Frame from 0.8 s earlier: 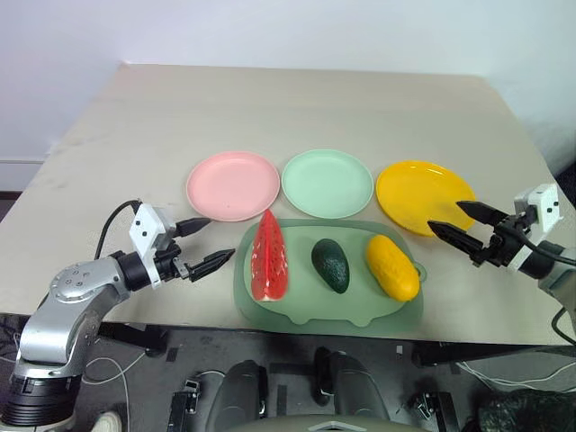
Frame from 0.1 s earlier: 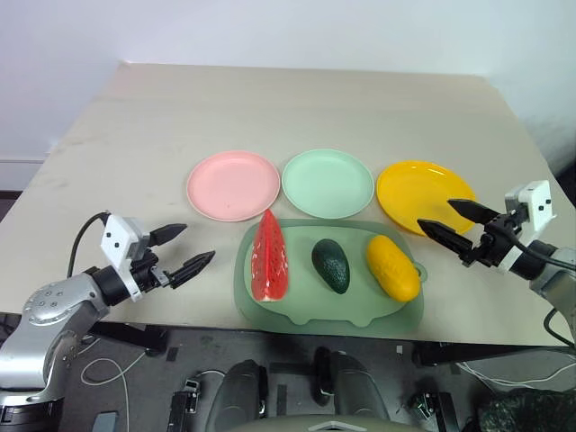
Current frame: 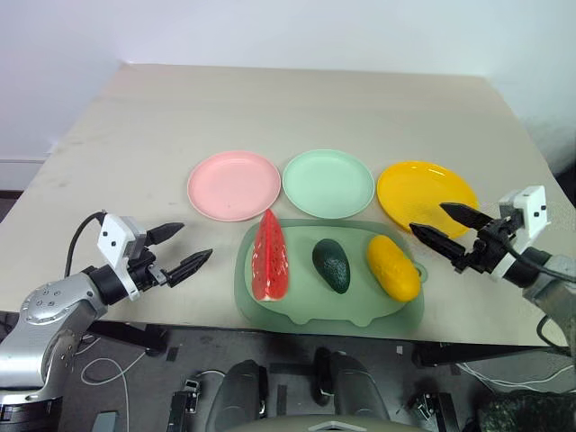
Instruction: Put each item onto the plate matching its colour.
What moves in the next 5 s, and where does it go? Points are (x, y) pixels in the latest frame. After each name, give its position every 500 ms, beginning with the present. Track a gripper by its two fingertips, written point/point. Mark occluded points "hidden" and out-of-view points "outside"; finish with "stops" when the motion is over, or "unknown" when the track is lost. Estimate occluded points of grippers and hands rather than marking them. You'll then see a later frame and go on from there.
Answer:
yellow mango: (392, 267) (392, 267) (390, 262) (388, 257) (424, 202) (432, 195) stops
dark green avocado: (330, 266) (330, 266) (330, 266) (330, 266) (330, 266) (330, 266) (330, 266) (327, 261) (327, 256) (331, 237) (335, 209)
left gripper: (185, 224)/(213, 249) (201, 228)/(226, 253) (205, 231)/(230, 257) (209, 234)/(235, 261) (209, 224)/(237, 250) (207, 224)/(236, 249) (215, 230)/(241, 261) (222, 236)/(246, 272) (222, 238)/(246, 274) (222, 232)/(249, 266) (223, 222)/(255, 253)
right gripper: (439, 204)/(409, 224) (424, 218)/(389, 238) (410, 227)/(378, 250) (395, 236)/(368, 263) (426, 186)/(401, 211) (449, 163)/(422, 186) (382, 205)/(354, 230) (341, 236)/(313, 266) (336, 239)/(309, 270) (337, 213)/(310, 243) (340, 171)/(314, 203)

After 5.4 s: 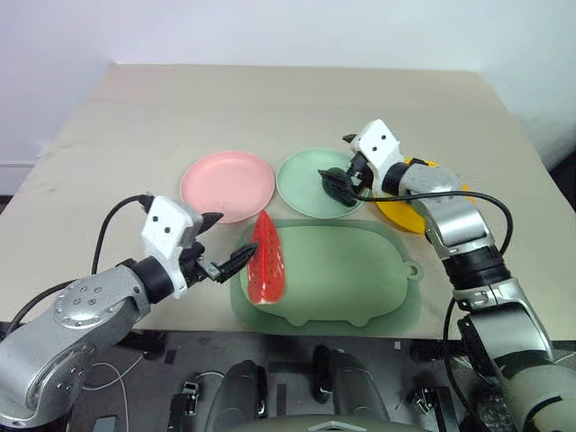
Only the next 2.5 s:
red watermelon slice: (265, 260) (265, 258) (265, 255) (260, 220) (252, 193) (242, 172)
left gripper: (224, 214)/(259, 243) (242, 226)/(274, 250) (253, 234)/(280, 254) (252, 207)/(278, 222) (241, 172)/(274, 180) (214, 143)/(255, 145)
right gripper: (342, 138)/(318, 171) (352, 159)/(329, 193) (364, 182)/(342, 217) (377, 196)/(353, 231) (386, 199)/(360, 232) (400, 198)/(372, 230)

